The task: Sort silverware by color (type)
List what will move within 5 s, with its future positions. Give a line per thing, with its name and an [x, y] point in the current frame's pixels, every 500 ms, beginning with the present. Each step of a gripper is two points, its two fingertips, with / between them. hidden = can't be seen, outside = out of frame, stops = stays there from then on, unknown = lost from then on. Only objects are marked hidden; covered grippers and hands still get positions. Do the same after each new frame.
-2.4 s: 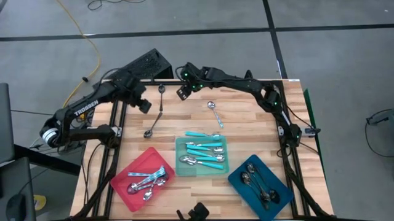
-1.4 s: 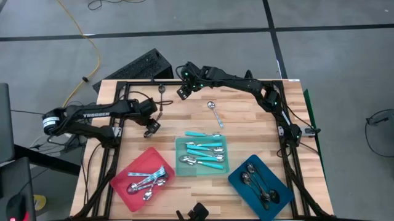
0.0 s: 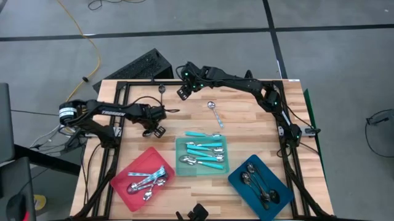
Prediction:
large dark metal spoon: [153, 126] [158, 115] [159, 98] [157, 81] [154, 71] [150, 64] [148, 62] [149, 63] [153, 67] [157, 70] [161, 74]
robot's left gripper: [154, 127]/[154, 127] [158, 116]/[158, 116] [160, 96]/[160, 96] [159, 81]/[159, 81] [156, 73]/[156, 73] [149, 65]/[149, 65] [146, 61]/[146, 61] [152, 65]/[152, 65] [154, 69]/[154, 69] [160, 75]/[160, 75] [163, 74]/[163, 74]
robot's right gripper: [182, 92]/[188, 87] [182, 92]/[188, 87] [178, 89]/[184, 85] [168, 86]/[173, 82] [162, 87]/[166, 83] [158, 82]/[162, 77] [157, 74]/[162, 69] [154, 72]/[160, 67] [160, 78]/[164, 72] [160, 66]/[165, 60] [160, 69]/[165, 62]

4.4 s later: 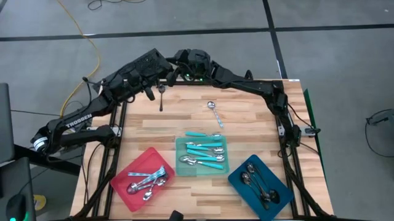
large dark metal spoon: [156, 69] [160, 73] [161, 74] [162, 76] [163, 76] [164, 76] [180, 74] [199, 71] [212, 81] [222, 99] [232, 117]
robot's left gripper: [158, 73]/[158, 73] [163, 75]/[163, 75] [164, 74]/[164, 74] [166, 75]/[166, 75] [166, 75]/[166, 75] [166, 77]/[168, 80] [158, 78]/[162, 83] [155, 81]/[159, 85] stops
robot's right gripper: [160, 66]/[165, 60] [159, 68]/[165, 62] [160, 69]/[165, 62] [161, 69]/[164, 65] [163, 69]/[163, 69] [163, 69]/[163, 69] [175, 68]/[175, 68] [192, 69]/[192, 69] [213, 75]/[213, 75] [222, 87]/[222, 86] [229, 108]/[229, 108]

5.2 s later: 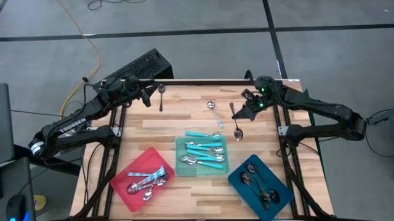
large dark metal spoon: [236, 124] [244, 140] [252, 156] [260, 173] [259, 179] [257, 186] [256, 192] stops
robot's right gripper: [231, 117]/[231, 117] [236, 139]/[236, 139] [243, 157]/[243, 157] [256, 167]/[256, 167] [256, 177]/[256, 177] [253, 188]/[253, 188] stops

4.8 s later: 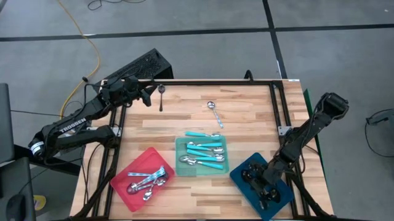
robot's right gripper: [251, 190]/[251, 189] [253, 194]/[253, 193] [250, 196]/[251, 195] [250, 195]/[251, 194] [248, 196]/[251, 193] [251, 191]/[254, 188] [245, 181]/[247, 180] [222, 128]/[222, 127] [220, 108]/[225, 106] [215, 120]/[220, 117] [217, 119]/[222, 117]

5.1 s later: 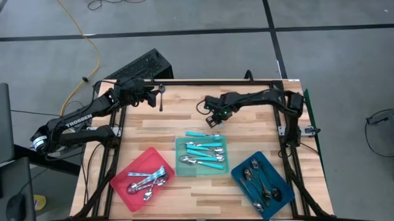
small spoon with blue-white patterned handle: [215, 113] [206, 105] [198, 97] [189, 89] [173, 91] [168, 106] [159, 127] [150, 139] [142, 152] [139, 160] [138, 167]
robot's left gripper: [155, 88]/[159, 90] [155, 88]/[159, 90] [155, 88]/[159, 90] [155, 88]/[159, 90] [155, 88]/[159, 91] [158, 91]/[162, 94] [160, 94]/[163, 97] stops
robot's right gripper: [218, 121]/[222, 118] [220, 123]/[223, 122] [218, 120]/[218, 120] [195, 104]/[195, 104] [173, 101]/[173, 100] [171, 122]/[170, 121] [161, 138]/[161, 137] [151, 153]/[151, 152] [150, 156]/[150, 155] [149, 155]/[149, 154] [148, 162]/[148, 161]

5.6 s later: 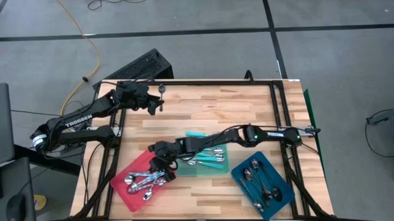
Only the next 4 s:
small spoon with blue-white patterned handle: [137, 176] [140, 180] [144, 183] [144, 182] [143, 181] [138, 176] stops
robot's right gripper: [149, 172]/[149, 172] [150, 169]/[150, 169] [155, 169]/[155, 168] [155, 169]/[154, 167] [155, 169]/[153, 166] [152, 150]/[150, 146] [176, 100]/[176, 94] [187, 94]/[188, 88] [188, 95]/[188, 90]

